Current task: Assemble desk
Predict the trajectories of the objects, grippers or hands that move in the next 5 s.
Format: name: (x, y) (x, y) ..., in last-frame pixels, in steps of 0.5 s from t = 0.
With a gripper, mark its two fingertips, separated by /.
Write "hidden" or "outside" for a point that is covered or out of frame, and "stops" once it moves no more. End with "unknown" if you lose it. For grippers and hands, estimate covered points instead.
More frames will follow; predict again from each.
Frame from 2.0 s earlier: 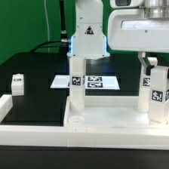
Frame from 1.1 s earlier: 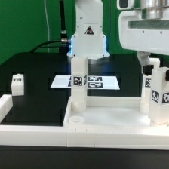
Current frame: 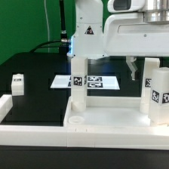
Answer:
gripper: (141, 80)/outside (145, 80)/outside (150, 83)/outside (156, 83)/outside (155, 83)/outside (153, 83)/(167, 84) (154, 82)/(166, 84) (146, 82)/outside (144, 81)/outside (143, 82)/outside (144, 83)/outside

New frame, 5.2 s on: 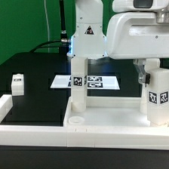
white square tabletop: (117, 117) (114, 115) (115, 116) (116, 116) (116, 116) (116, 116) (116, 116) (116, 116) (116, 116) (114, 116) (113, 115)
gripper: (148, 83)/outside (152, 83)/(166, 82) (150, 83)/(167, 83) (149, 83)/(164, 85) (150, 83)/(163, 85) (146, 82)/outside (141, 85)/outside (140, 86)/outside (141, 87)/outside (148, 87)/(167, 86) (150, 86)/(165, 86)

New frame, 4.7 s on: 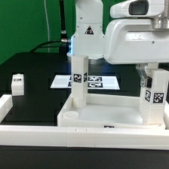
white square tabletop: (113, 115) (114, 115) (115, 115) (117, 115) (115, 115) stops
white table leg: (155, 97) (155, 97) (157, 97) (161, 97) (159, 97) (158, 97) (158, 97) (158, 97) (158, 97) (159, 97) (158, 97)
gripper: (150, 87)/(164, 86) (149, 86)/(165, 87) (149, 86)/(165, 88) (155, 85)/(167, 88) (155, 85)/(163, 89) (150, 84)/outside (147, 85)/outside (146, 86)/outside (146, 86)/outside (155, 87)/outside (154, 87)/outside

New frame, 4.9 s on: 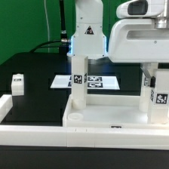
white square tabletop: (116, 115) (112, 112) (107, 109) (106, 111) (101, 109) stops
white table leg: (160, 97) (149, 97) (137, 96) (143, 96) (138, 94) stops
white table leg: (79, 82) (83, 78) (86, 74) (78, 78) (75, 77) stops
white table leg: (148, 84) (149, 85) (150, 85) (145, 83) (140, 81) stops
gripper: (155, 87)/outside (142, 86)/(158, 88) (131, 85)/(145, 88) (124, 74)/(156, 79) (82, 58)/(113, 61) (78, 62)/(109, 66) (27, 67)/(57, 71) (18, 68)/(47, 72) outside/(21, 76) (2, 75)/(29, 77) (1, 80)/(28, 79)

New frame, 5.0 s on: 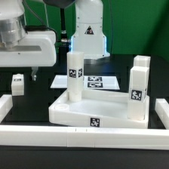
gripper: (1, 80)/(28, 79) (6, 82)/(33, 80) (0, 89)/(27, 86) (3, 89)/(30, 87) (6, 92)/(32, 90) (3, 92)/(29, 90) (2, 92)/(27, 89) (4, 93)/(28, 90) (4, 91)/(27, 88) (11, 90)/(22, 89) (16, 72)/(28, 71)

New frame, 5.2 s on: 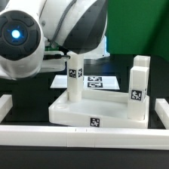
white table leg: hidden hidden (15, 57) (20, 61) (24, 64) (29, 67) (25, 70) (45, 68) (50, 71) (52, 75) (55, 77)
gripper: (16, 71)/(28, 70) (16, 68)/(27, 68) (8, 58)/(21, 57) (18, 59)/(31, 58) (12, 61)/(26, 61) (19, 48)/(34, 49) (14, 49)/(30, 50) (35, 46)/(51, 47) (45, 49)/(60, 50) (44, 55)/(60, 55) (49, 57)/(65, 58)

